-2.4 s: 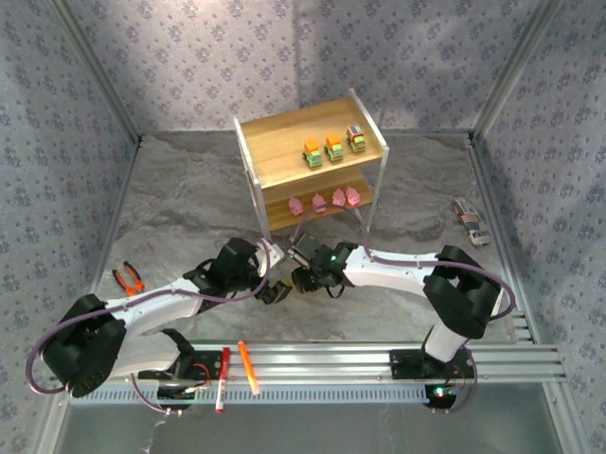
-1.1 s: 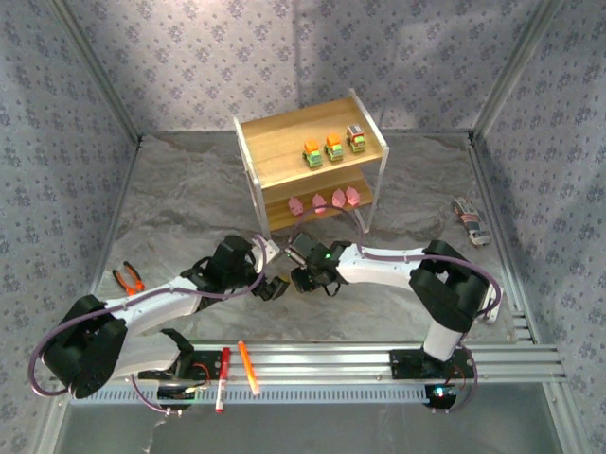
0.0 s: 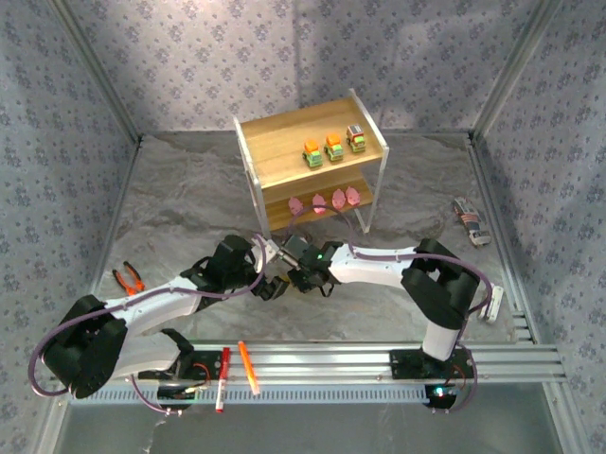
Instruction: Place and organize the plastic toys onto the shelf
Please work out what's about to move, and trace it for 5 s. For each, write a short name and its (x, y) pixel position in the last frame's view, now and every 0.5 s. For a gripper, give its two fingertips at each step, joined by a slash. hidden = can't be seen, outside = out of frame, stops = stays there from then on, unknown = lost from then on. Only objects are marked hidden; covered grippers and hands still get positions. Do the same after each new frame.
robot's left gripper: (266, 257)/(287, 280) (266, 257)/(287, 280) (267, 258)/(288, 281) (271, 261)/(290, 285) stops
robot's right gripper: (301, 279)/(309, 275) (303, 278)/(310, 275) (308, 272)/(315, 268) (310, 260)/(318, 256) (315, 247)/(324, 243) (316, 229)/(325, 226) (302, 205)/(312, 201) (284, 180)/(294, 175) (288, 160)/(298, 156) (287, 152)/(296, 148) (284, 155)/(293, 153)

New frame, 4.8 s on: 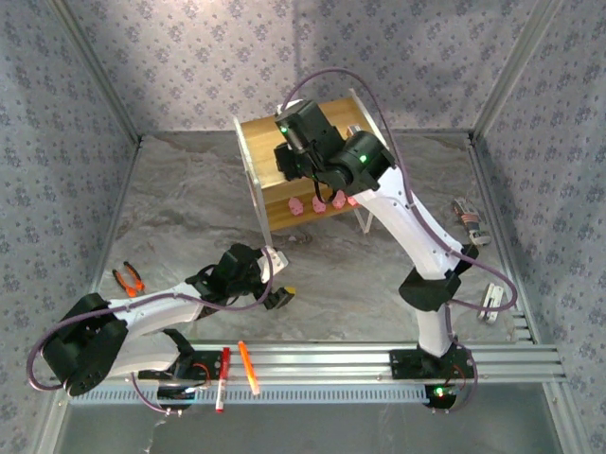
robot's left gripper: (276, 262)/(293, 289) (276, 262)/(293, 289) (276, 262)/(293, 289) (275, 263)/(292, 289) (275, 262)/(292, 289) (275, 262)/(292, 289) (275, 262)/(292, 289) (274, 262)/(291, 289) (274, 257)/(291, 283) (268, 261)/(288, 284) (250, 250)/(274, 271)
robot's right gripper: (286, 154)/(295, 151) (283, 156)/(293, 154) (281, 158)/(290, 156) (280, 158)/(293, 155) (279, 158)/(294, 154) (275, 156)/(297, 151) (277, 152)/(301, 146) (305, 146)/(334, 139) (353, 172)/(387, 167) (363, 173)/(397, 170) (365, 177)/(400, 174)

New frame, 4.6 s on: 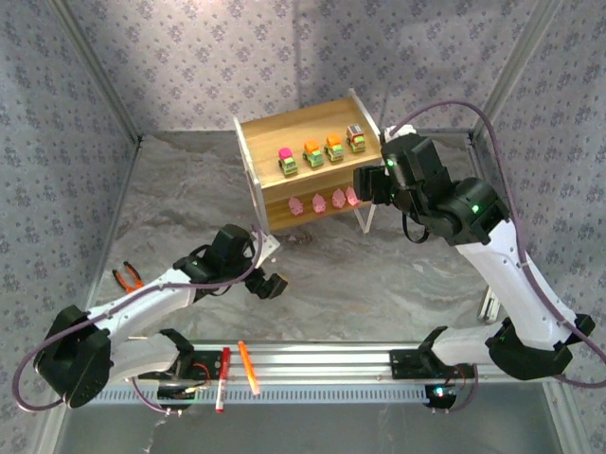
robot's left gripper: (265, 258)/(285, 281) (245, 248)/(270, 267) (218, 237)/(247, 251) (200, 226)/(231, 234) (181, 217)/(214, 218) (179, 209)/(212, 208) (183, 219)/(215, 220) stops
robot's right gripper: (363, 174)/(397, 170) (371, 180)/(406, 178) (398, 201)/(434, 205) (408, 209)/(447, 218) (418, 212)/(456, 222) (430, 210)/(468, 222) (422, 214)/(459, 223) (412, 215)/(447, 219) (406, 207)/(441, 207) (404, 211)/(438, 210) (401, 218)/(434, 218)

